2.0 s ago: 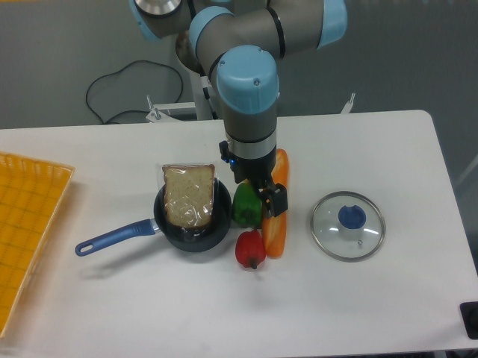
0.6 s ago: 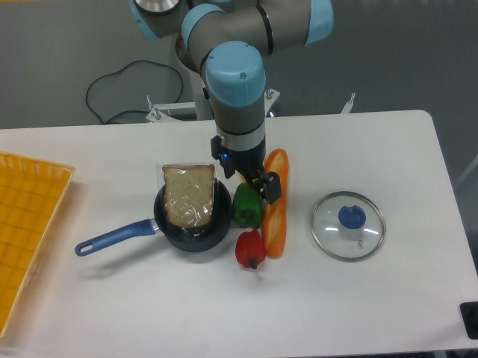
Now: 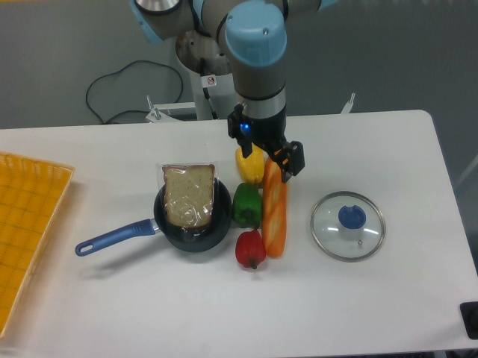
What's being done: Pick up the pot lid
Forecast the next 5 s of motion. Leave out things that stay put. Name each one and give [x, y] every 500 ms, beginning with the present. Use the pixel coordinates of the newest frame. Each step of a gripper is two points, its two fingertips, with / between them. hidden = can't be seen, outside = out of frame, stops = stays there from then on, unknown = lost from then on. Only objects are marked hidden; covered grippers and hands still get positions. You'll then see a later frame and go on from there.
gripper: [288, 175]/[251, 153] [291, 168]/[254, 147] [294, 163]/[256, 144] [310, 158]/[271, 140] [333, 170]/[293, 152] [346, 180]/[304, 168] [354, 197]/[313, 186] [373, 211]/[332, 201] [370, 214]/[329, 205] [370, 216]/[330, 206] [366, 218]/[328, 208]

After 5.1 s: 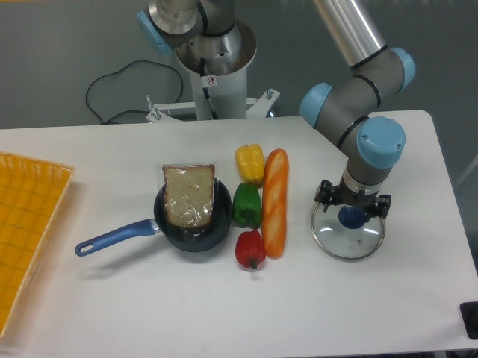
glass pot lid with blue knob: [348, 226] [348, 226] [348, 226] [348, 226] [348, 226] [348, 226] [348, 226] [347, 226] [346, 226] [350, 224] [333, 217]
gripper: [366, 218]/[328, 208] [366, 217]/[328, 208] [370, 216]/[332, 207] [376, 223]/[337, 215] [372, 223]/[335, 216] [369, 222]/[332, 214] [367, 221]/[335, 214] [363, 221]/[338, 216] [360, 221]/[339, 217] [365, 218]/[343, 214] [346, 210]/[325, 205]

